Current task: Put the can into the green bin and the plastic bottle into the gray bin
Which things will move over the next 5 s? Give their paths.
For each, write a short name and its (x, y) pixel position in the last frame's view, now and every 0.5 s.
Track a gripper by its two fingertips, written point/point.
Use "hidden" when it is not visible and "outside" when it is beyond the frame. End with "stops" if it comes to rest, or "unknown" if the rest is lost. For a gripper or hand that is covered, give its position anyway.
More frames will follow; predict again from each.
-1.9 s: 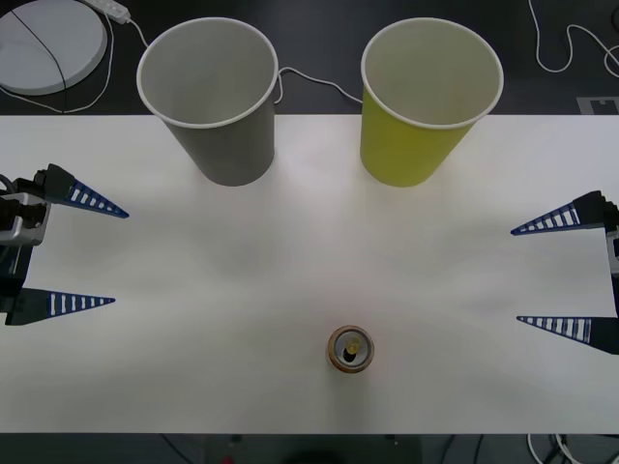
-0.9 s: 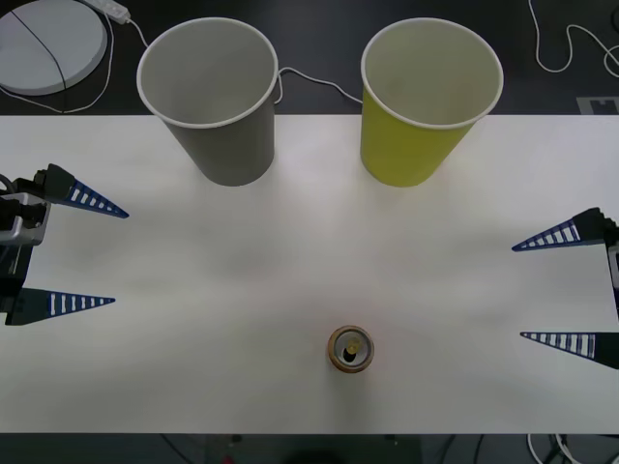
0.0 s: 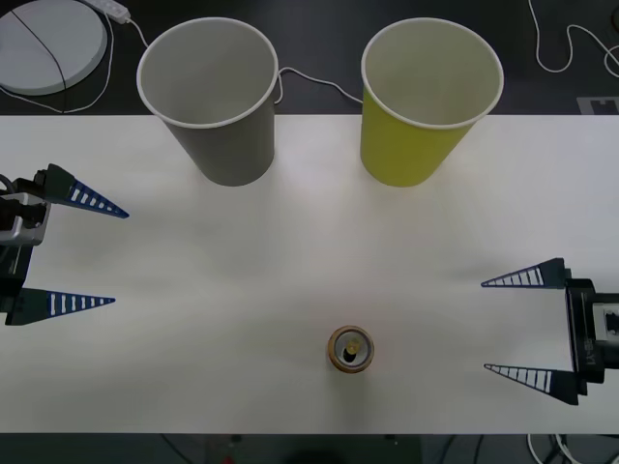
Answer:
orange and red can: (350, 349) (350, 349) (350, 349) (350, 349) (350, 349) (350, 349) (349, 349) (357, 343) (382, 324) (421, 296) (470, 267)
robot's right gripper: (486, 366)/(483, 290) (458, 364)/(461, 293) (424, 384)/(425, 312) (394, 389)/(396, 317) (357, 387)/(364, 318) (327, 387)/(336, 320) (327, 372)/(331, 334) (330, 354)/(332, 337) (366, 334)/(368, 317) (401, 305)/(404, 288) (450, 275)/(455, 260)

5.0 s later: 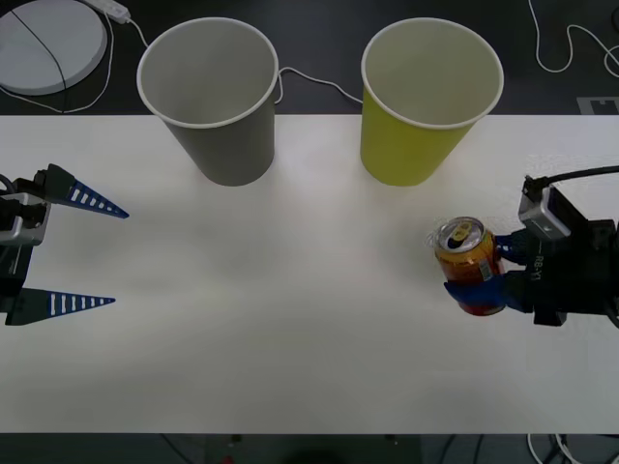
orange and red can: (470, 267) (520, 218) (553, 156) (544, 84) (505, 50) (470, 69) (437, 87) (413, 104) hidden hidden hidden
robot's right gripper: (450, 275)/(455, 260) (495, 236)/(501, 222) (530, 171)/(538, 158) (515, 93)/(524, 82) (473, 58)/(484, 49) (448, 56)/(459, 47) (433, 67)/(467, 28) (465, 59)/(494, 14) (514, 124)/(521, 57) (526, 201)/(515, 123) (533, 262)/(518, 179)

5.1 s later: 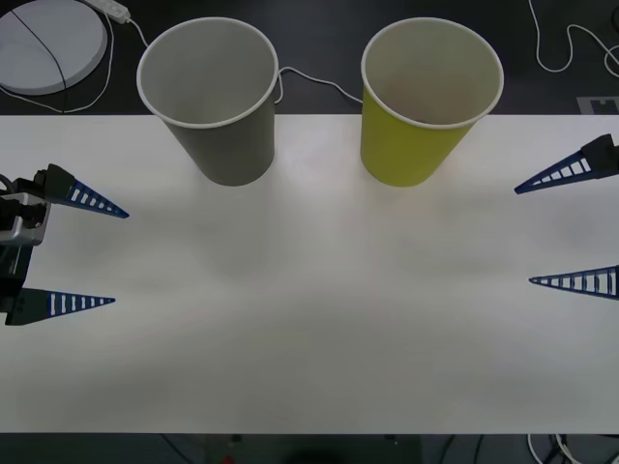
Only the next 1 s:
robot's right gripper: (533, 275)/(518, 192) (528, 317)/(516, 234) (508, 334)/(500, 251)

